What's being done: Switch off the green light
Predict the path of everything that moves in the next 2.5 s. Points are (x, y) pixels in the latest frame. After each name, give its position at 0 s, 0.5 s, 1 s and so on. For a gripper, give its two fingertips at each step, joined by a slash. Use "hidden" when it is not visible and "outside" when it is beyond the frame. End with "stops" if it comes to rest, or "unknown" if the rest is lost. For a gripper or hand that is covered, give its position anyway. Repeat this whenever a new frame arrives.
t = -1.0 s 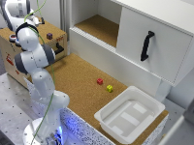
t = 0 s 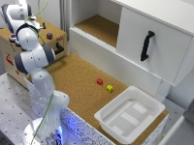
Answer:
gripper: (26, 37)/(26, 37) (27, 40)/(27, 40) (25, 29)/(25, 29) (29, 27)/(22, 28) (43, 24)/(32, 28) (54, 24)/(46, 29)

